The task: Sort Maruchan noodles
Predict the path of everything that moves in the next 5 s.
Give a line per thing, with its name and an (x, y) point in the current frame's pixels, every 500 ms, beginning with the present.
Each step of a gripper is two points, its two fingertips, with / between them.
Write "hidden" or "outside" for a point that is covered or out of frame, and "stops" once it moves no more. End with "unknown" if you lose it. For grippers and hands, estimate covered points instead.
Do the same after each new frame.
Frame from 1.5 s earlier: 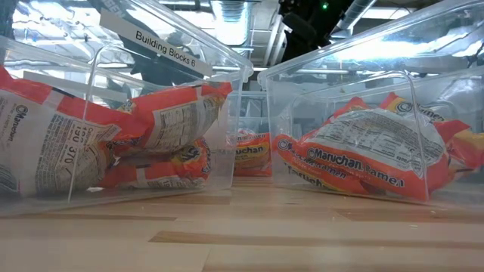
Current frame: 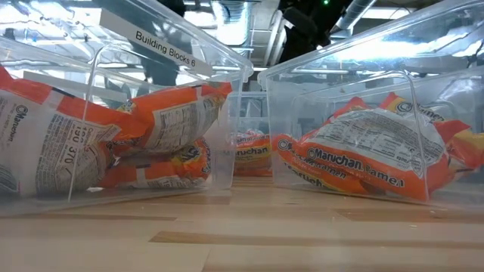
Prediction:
orange Maruchan ramen packet: hidden hidden (145, 18) (121, 63) (106, 94) stops
robot's left gripper: (178, 104)/(178, 104) (180, 52)/(180, 52) outside (124, 2)/outside outside outside outside outside outside outside outside
robot's right gripper: (278, 68)/(287, 72) (278, 68)/(286, 72) (289, 77)/(296, 78) (302, 84)/(309, 85) (302, 84)/(308, 85) (302, 84)/(308, 85) (297, 81)/(304, 83) (296, 80)/(303, 82) stops

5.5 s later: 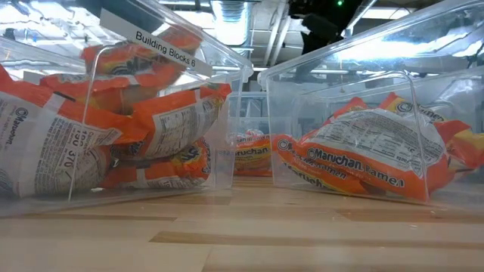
orange Maruchan ramen packet: (141, 56) (156, 70) stops
orange Maruchan chicken ramen packet: hidden hidden hidden hidden hidden hidden hidden hidden (393, 22) (425, 59) (419, 97)
robot's left gripper: (151, 49)/(148, 47) (130, 14)/outside outside (182, 11)/outside (182, 4)/outside (182, 4)/outside (182, 2)/outside (182, 1)/outside (173, 6)/outside outside (163, 16)/(161, 9)
robot's right gripper: (297, 76)/(302, 78) (321, 13)/(322, 33) outside outside outside outside outside outside outside (423, 9)/(420, 14) (425, 10)/(409, 29)

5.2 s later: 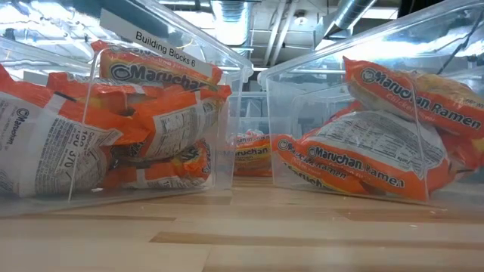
robot's left gripper: (169, 32)/(167, 27) (148, 63)/(148, 63) (125, 72)/(125, 72) (118, 57)/(118, 57) (117, 57)/(117, 57) (117, 75)/(117, 75) (117, 76)/(117, 76) (117, 76)/(117, 76) (116, 78)/(116, 78) (117, 76)/(117, 76) (122, 60)/(122, 60)
robot's right gripper: (419, 15)/(404, 30) (407, 2)/(404, 6) outside (407, 6)/(407, 7) (390, 24)/(389, 25) (402, 50)/(401, 51) (404, 37)/(404, 38) (393, 45)/(392, 46) (390, 72)/(387, 74) stops

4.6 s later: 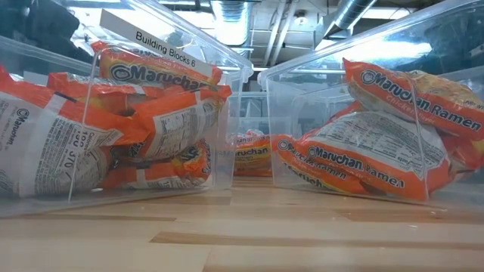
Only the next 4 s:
robot's left gripper: (117, 71)/(117, 71) (122, 62)/(122, 62) stops

